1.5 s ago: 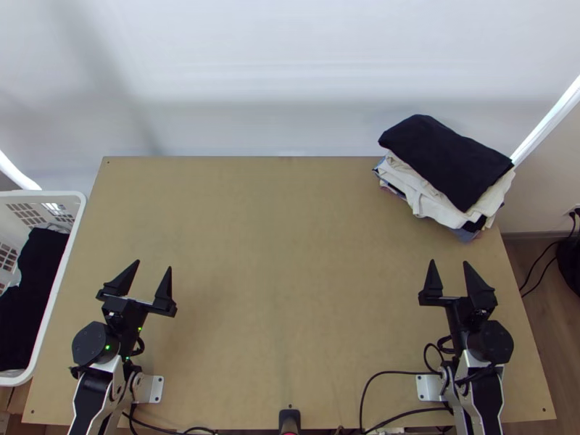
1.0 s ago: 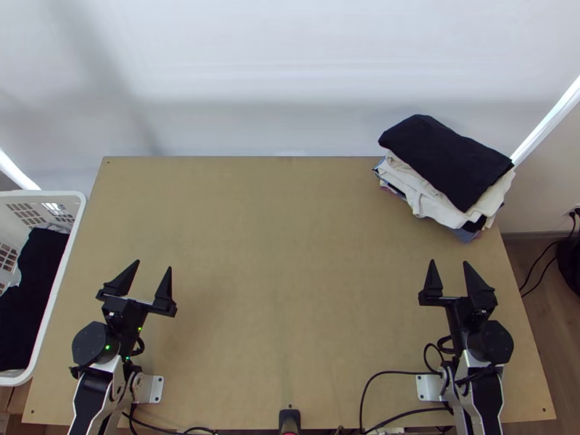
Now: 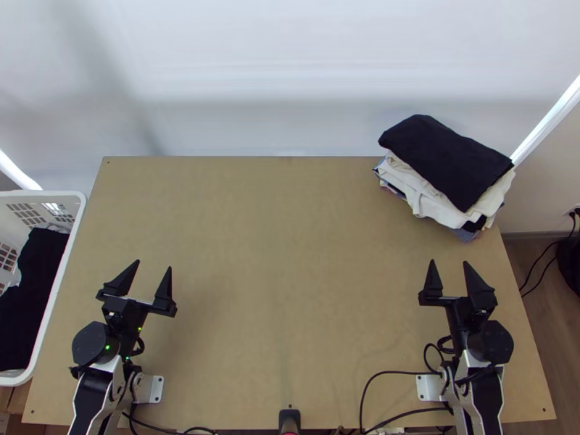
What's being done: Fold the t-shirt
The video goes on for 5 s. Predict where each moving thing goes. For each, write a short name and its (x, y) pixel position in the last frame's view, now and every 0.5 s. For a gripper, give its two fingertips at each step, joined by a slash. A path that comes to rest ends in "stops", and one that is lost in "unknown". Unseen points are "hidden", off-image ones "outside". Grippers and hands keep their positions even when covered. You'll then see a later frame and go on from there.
black t-shirt: (24, 301) (24, 301) (24, 301) (24, 301) (24, 301) (24, 301) (24, 300) (24, 299) (23, 267) (25, 208) (140, 240)
robot's left gripper: (158, 263)/(158, 263) (145, 262)/(145, 262) (82, 221)/(82, 221) (3, 212)/(3, 212) outside (24, 245)/(24, 245) (33, 242)/(33, 242) (37, 243)/(37, 243) outside outside (115, 144)/(115, 144)

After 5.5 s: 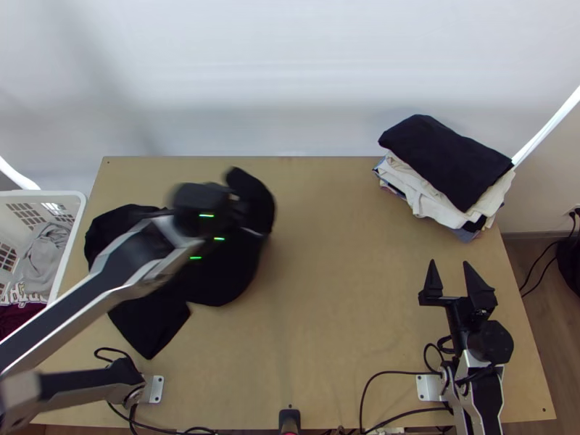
black t-shirt: (178, 258) (280, 240) (383, 221) (342, 241) (287, 260) (265, 263) (246, 266) (246, 266) (246, 266) (246, 266) (245, 257)
robot's left gripper: (261, 206)/(261, 206) (372, 214)/(372, 214) (435, 139)/(435, 139) (278, 140)/(278, 140) (154, 206)/(154, 206) (142, 248)/(142, 248) (113, 233)/(113, 233) (186, 237)/(186, 237) (203, 234)/(203, 234) (212, 221)/(212, 221) (212, 226)/(212, 226)

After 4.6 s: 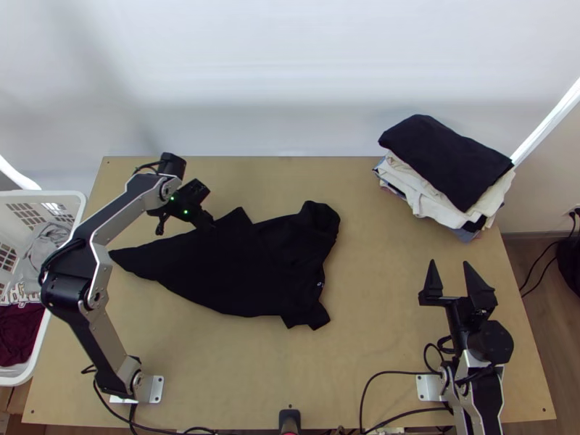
black t-shirt: (246, 266) (245, 255) (244, 245) (242, 238) (238, 241) (235, 244) (237, 247) (237, 247) (237, 247) (237, 247) (232, 244)
robot's left gripper: (213, 221)/(213, 221) (212, 227)/(212, 227) (207, 203)/(207, 203) (149, 164)/(149, 164) (111, 170)/(111, 170) (104, 189)/(104, 189) (108, 203)/(108, 203) (110, 203)/(110, 203) (113, 207)/(113, 207) stops
robot's right gripper: (449, 260)/(449, 260) (449, 260)/(449, 260) (449, 260)/(449, 260) (449, 260)/(449, 260) (447, 260)/(447, 260) (430, 261)/(430, 261) (403, 252)/(403, 252) (331, 251)/(331, 251) (292, 264)/(292, 264) (278, 275)/(278, 275) (280, 273)/(280, 273)

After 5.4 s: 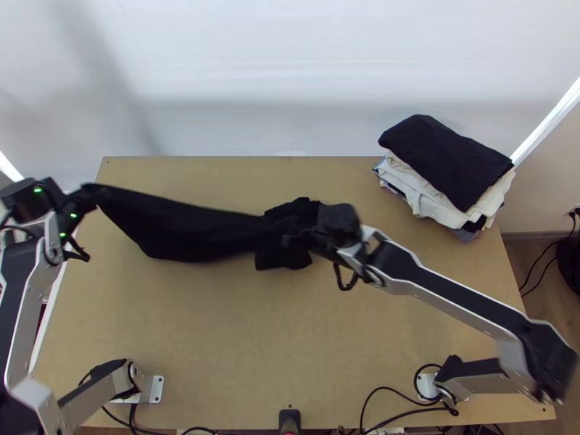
black t-shirt: (213, 230) (213, 221) (213, 212) (219, 222) (233, 260) (246, 284) (250, 259) stops
robot's left gripper: (89, 186)/(89, 186) (27, 154)/(27, 154) outside outside (111, 243)/(111, 243) (133, 229)/(133, 229) (148, 208)/(148, 208) (149, 206)/(149, 206) (149, 205)/(149, 205) (149, 205)/(149, 205) (145, 205)/(145, 205)
robot's right gripper: (287, 225)/(287, 225) (318, 157)/(318, 157) (381, 105)/(381, 105) (450, 176)/(450, 176) (353, 219)/(353, 219) (333, 189)/(333, 189) (342, 169)/(342, 169) (357, 182)/(357, 182) (351, 201)/(351, 201) (344, 214)/(344, 214) (341, 203)/(341, 203)

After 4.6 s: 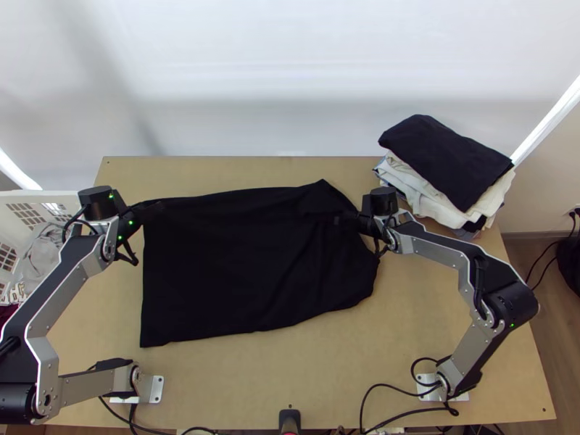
black t-shirt: (250, 261) (249, 261) (247, 262) (247, 262) (247, 262) (247, 262) (247, 262) (246, 260) (244, 259) (237, 222) (224, 160)
robot's left gripper: (148, 205)/(148, 205) (145, 205)/(145, 205) (137, 205)/(137, 205) (133, 209)/(133, 209) (136, 209)/(136, 209) (137, 209)/(137, 209) (137, 209)/(137, 209) (136, 211)/(136, 211) (135, 209)/(135, 209) (121, 172)/(121, 172) (75, 118)/(75, 118)
robot's right gripper: (344, 214)/(344, 214) (336, 202)/(336, 202) (296, 198)/(296, 198) (289, 184)/(289, 184) (339, 161)/(339, 161) (330, 176)/(330, 176) (314, 181)/(314, 181) (310, 191)/(310, 191) (296, 187)/(296, 187) (314, 136)/(314, 136) (345, 72)/(345, 72)

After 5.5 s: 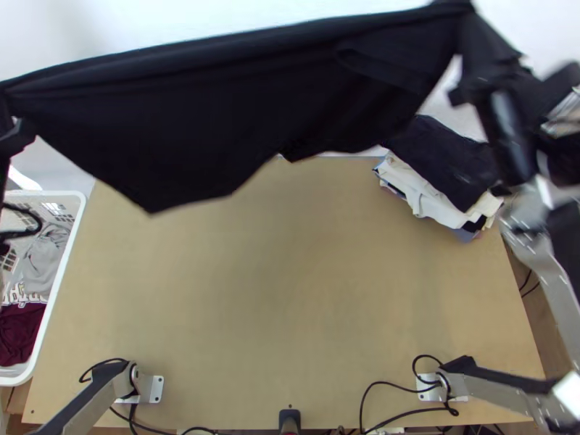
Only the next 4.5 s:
black t-shirt: (222, 105) (253, 191) (263, 267) (265, 243) stops
robot's left gripper: outside outside (87, 216)/(87, 216) (131, 192)/(131, 192) (155, 169)/(155, 169) (147, 175)/(147, 175) (131, 196)/(131, 196) (128, 206)/(128, 206) (126, 211)/(126, 211) (125, 215)/(125, 215)
robot's right gripper: outside outside (433, 164)/(433, 164) (364, 153)/(364, 153) (345, 135)/(345, 135) (347, 138)/(347, 138) (382, 191)/(382, 191) (386, 279)/(386, 279) (367, 289)/(367, 289) (362, 285)/(362, 285)

